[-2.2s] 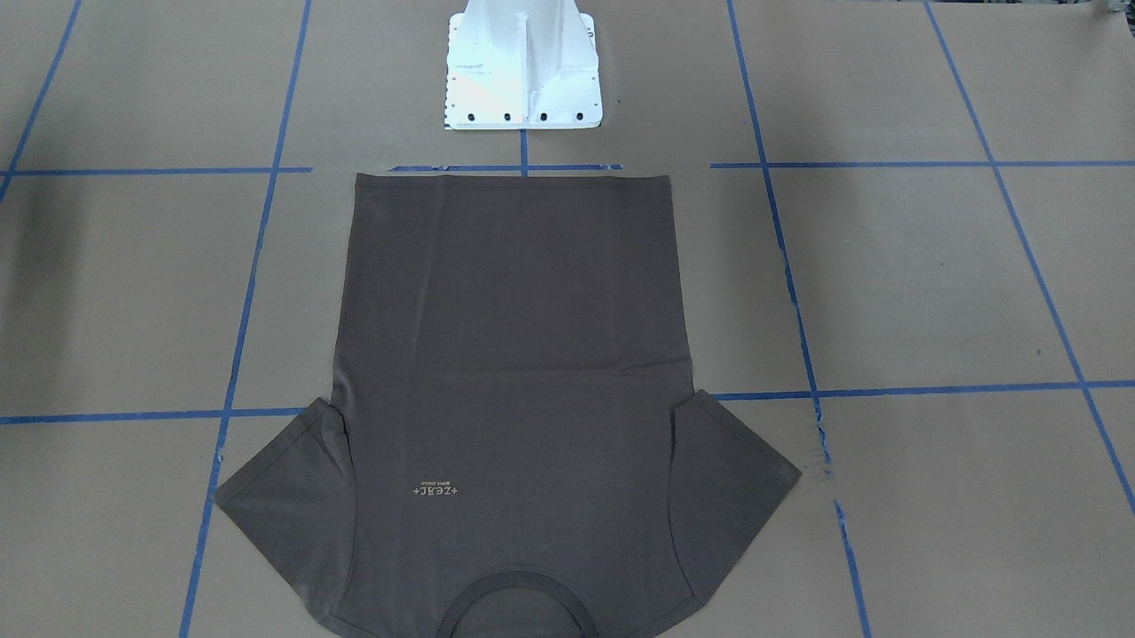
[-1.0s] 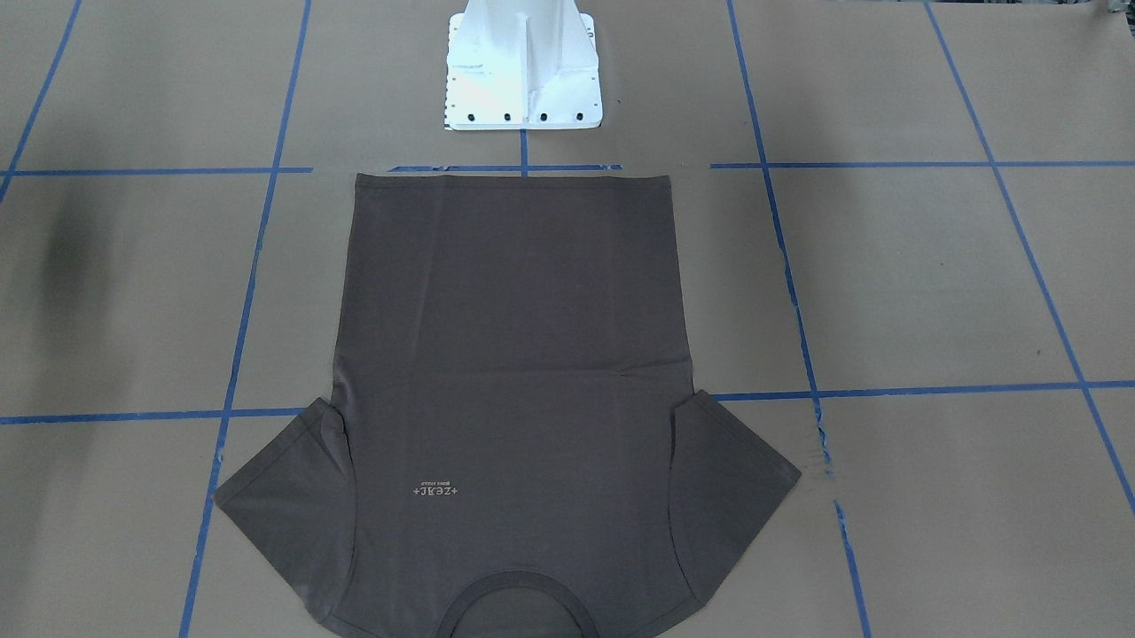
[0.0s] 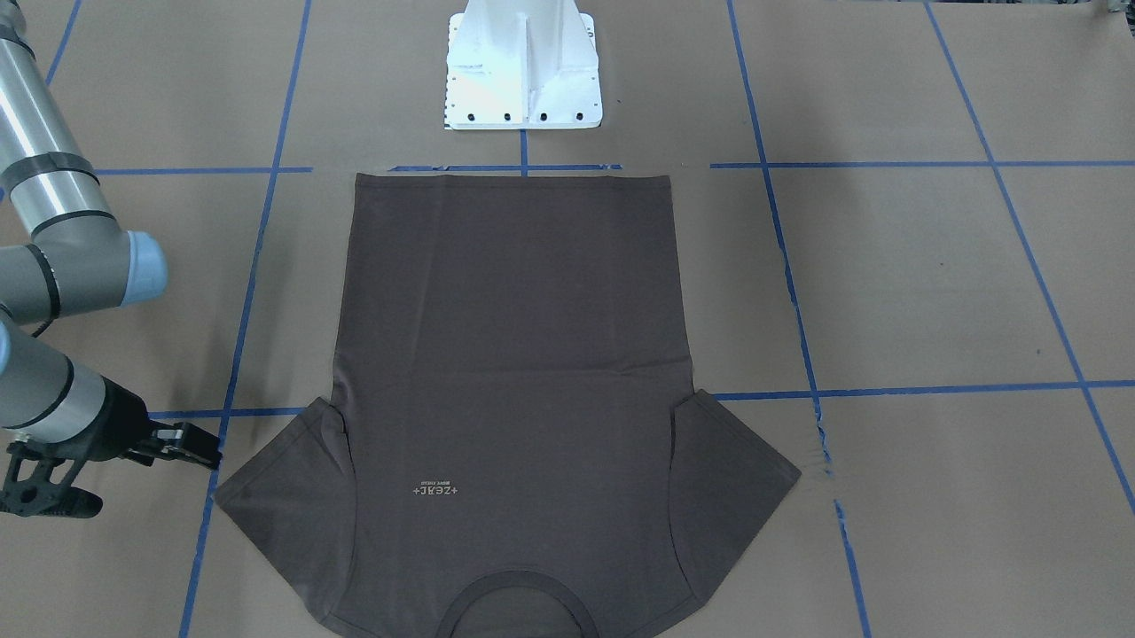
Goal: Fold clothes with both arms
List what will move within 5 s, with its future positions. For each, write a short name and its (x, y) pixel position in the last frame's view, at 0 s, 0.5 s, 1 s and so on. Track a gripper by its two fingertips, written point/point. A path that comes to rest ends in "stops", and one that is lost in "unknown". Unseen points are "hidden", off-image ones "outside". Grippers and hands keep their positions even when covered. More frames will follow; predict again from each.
robot's left gripper: outside outside outside outside outside outside outside outside (1130, 249)/(1061, 228) (966, 364)/(903, 362) (849, 439)/(789, 443)
robot's right gripper: (215, 462)/(155, 459) (248, 482)/(195, 477) (253, 492)/(206, 486) (246, 493)/(215, 489) (234, 494)/(233, 494) (307, 492)/(305, 492) (391, 495)/(389, 495) (409, 500)/(392, 497) (423, 432)/(363, 431) (290, 366)/(230, 366) (210, 339)/(153, 343)

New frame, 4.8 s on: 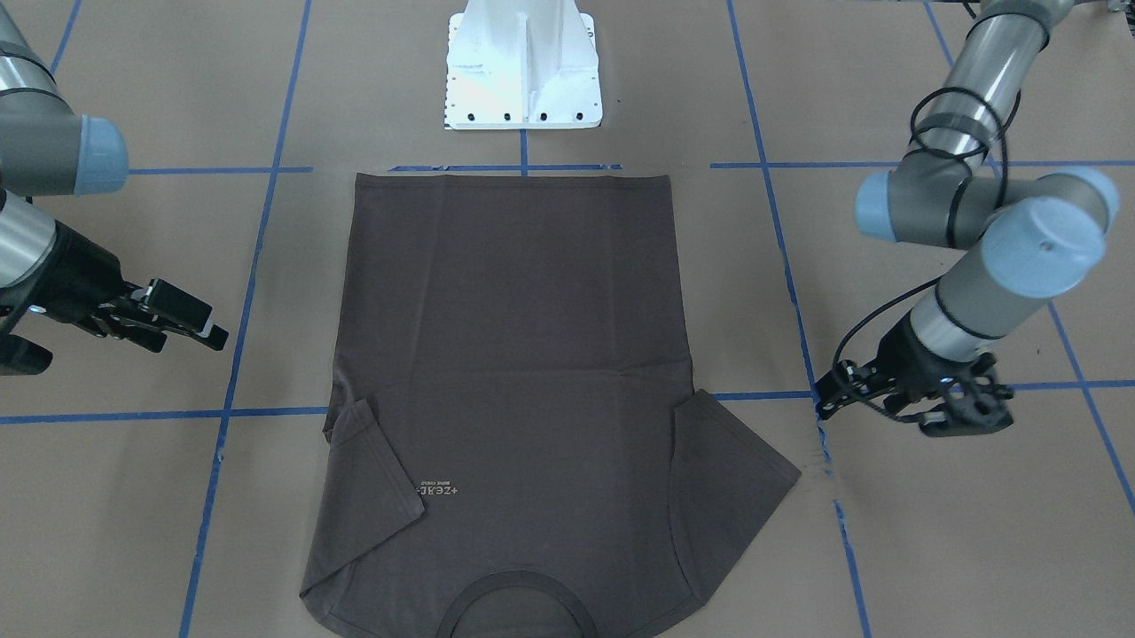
robot's left gripper: (886, 410)/(824, 413) (825, 466)/(766, 470) (814, 476)/(761, 479) (805, 478)/(765, 482) (768, 486)/(764, 486) (705, 483)/(704, 483) (660, 486)/(658, 486) (634, 476)/(632, 477) (624, 457)/(600, 462) (626, 374)/(584, 375) (647, 350)/(608, 350)
robot's right gripper: (226, 345)/(169, 347) (198, 336)/(140, 342) (189, 334)/(131, 341) (188, 334)/(130, 341) (186, 337)/(128, 343) (182, 338)/(124, 343) (178, 338)/(120, 343) (178, 339)/(120, 344) (206, 340)/(147, 345) (330, 251)/(279, 249) (391, 184)/(351, 176)

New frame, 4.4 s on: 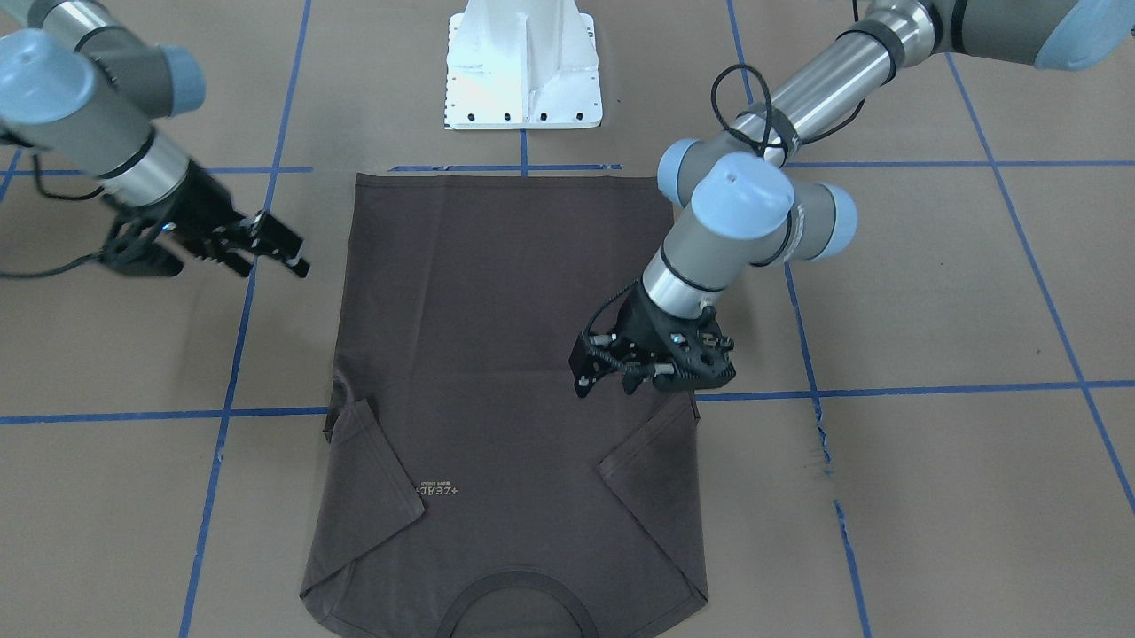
robot's left gripper: (625, 395)/(582, 398) (642, 351)/(603, 351) (657, 349)/(618, 349) (659, 349)/(620, 349) (662, 348)/(623, 348) (666, 334)/(628, 333) (674, 221)/(640, 222) (665, 159)/(635, 168) (665, 164)/(638, 173) (664, 167)/(641, 175) (668, 173)/(647, 181)
robot's right gripper: (304, 276)/(251, 276) (384, 192)/(340, 186) (385, 176)/(354, 167) (378, 177)/(358, 170) (370, 180)/(357, 175) (364, 177)/(364, 177) stops

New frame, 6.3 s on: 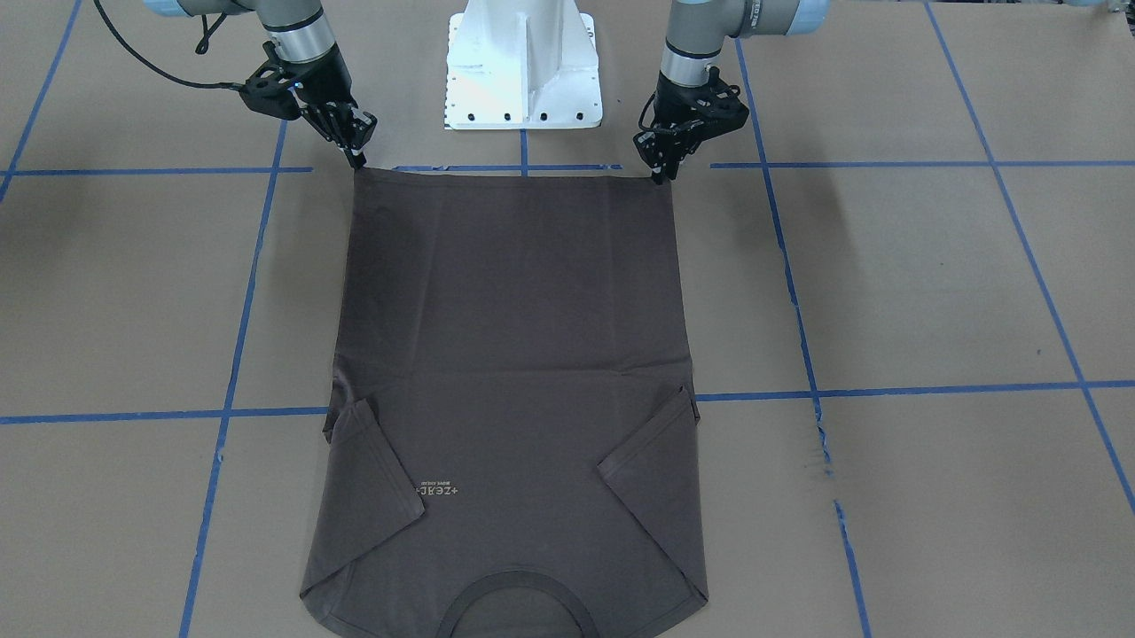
dark brown T-shirt: (511, 416) (511, 416) (511, 416) (509, 414) (508, 411) (504, 385) (500, 347) (498, 365) (498, 409) (498, 421) (498, 423)
robot's left gripper: (667, 180)/(653, 185) (668, 180)/(655, 185) (667, 180)/(655, 184) (664, 181)/(658, 183) (651, 169)/(650, 169) (643, 105)/(642, 105) (645, 90)/(644, 90) (646, 206)/(645, 206) (694, 371)/(693, 371) (719, 459)/(717, 460) (702, 485)/(701, 485)
robot's right gripper: (361, 168)/(361, 168) (362, 167)/(362, 167) (362, 166)/(362, 166) (362, 166)/(362, 166) (360, 165)/(360, 165) (348, 111)/(348, 111) (334, 102)/(334, 102) (327, 203)/(327, 203) (292, 364)/(292, 364) (280, 454)/(279, 454) (281, 462)/(281, 461)

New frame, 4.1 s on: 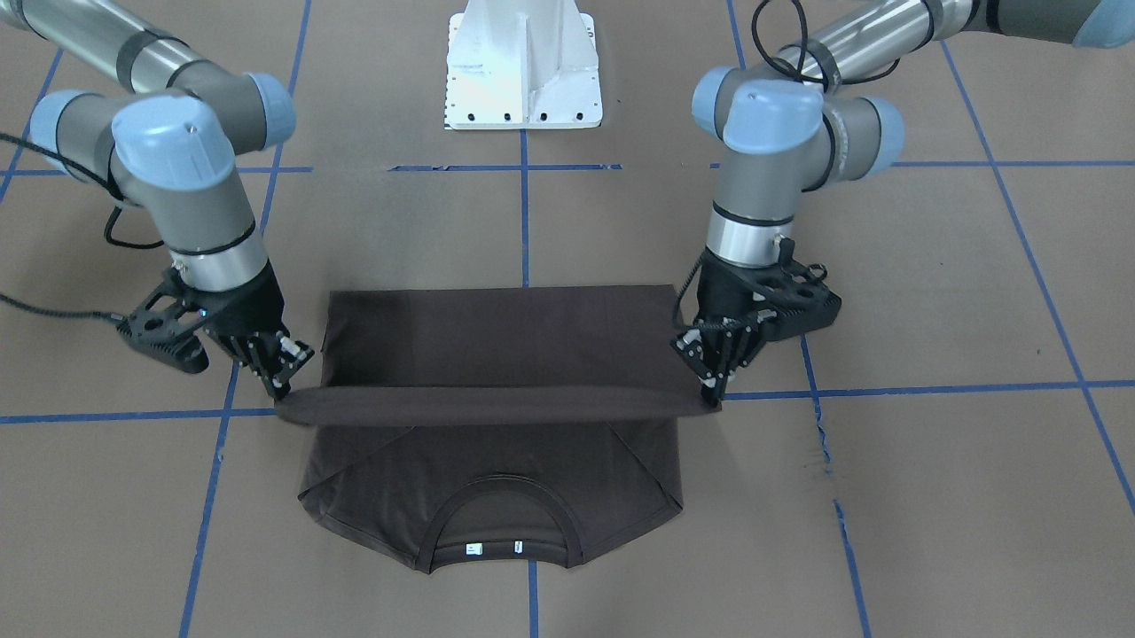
dark brown T-shirt: (498, 418) (498, 421) (498, 424) (498, 426) (497, 428) (497, 430) (497, 431) (497, 431) (497, 431) (480, 390) (458, 338)
robot's left gripper: (710, 398)/(709, 399) (716, 469)/(714, 469) (698, 487)/(697, 487) (698, 487)/(688, 491) (708, 459)/(681, 468) (715, 422)/(689, 430) stops
robot's right gripper: (283, 393)/(283, 393) (282, 460)/(281, 460) (280, 462)/(280, 461) (276, 462)/(275, 462) (288, 466)/(275, 460) (306, 390)/(275, 374) (348, 318)/(324, 301) (347, 325)/(322, 308) (345, 330)/(322, 316) (337, 322)/(337, 322) (346, 231)/(346, 231)

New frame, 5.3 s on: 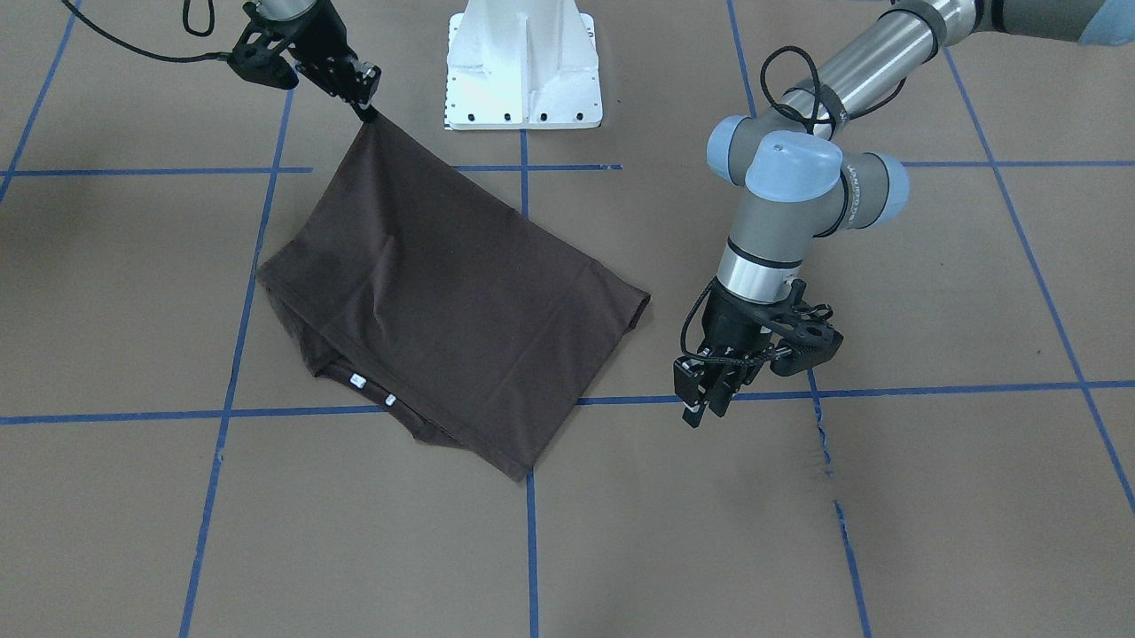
dark brown T-shirt: (443, 303) (437, 258) (436, 255) (436, 257) (436, 257) (440, 259) (515, 311) (564, 361) (592, 404) stops
robot's left gripper: (716, 415)/(691, 424) (684, 376)/(660, 385) (639, 267)/(618, 273) (625, 253)/(605, 260) (623, 265)/(608, 271) (621, 274)/(621, 274) (689, 342)/(689, 342) (748, 494)/(747, 494) (732, 547)/(730, 549) (744, 482)/(727, 490) (748, 470)/(731, 478)
robot's right gripper: (371, 121)/(371, 121) (404, 58)/(384, 55) (389, 108)/(343, 96) (360, 146)/(316, 130) (355, 150)/(311, 133) (355, 150)/(311, 134) (354, 150)/(310, 134) (352, 151)/(308, 135) (397, 170)/(354, 155) (488, 215)/(451, 195) (519, 242)/(489, 225)

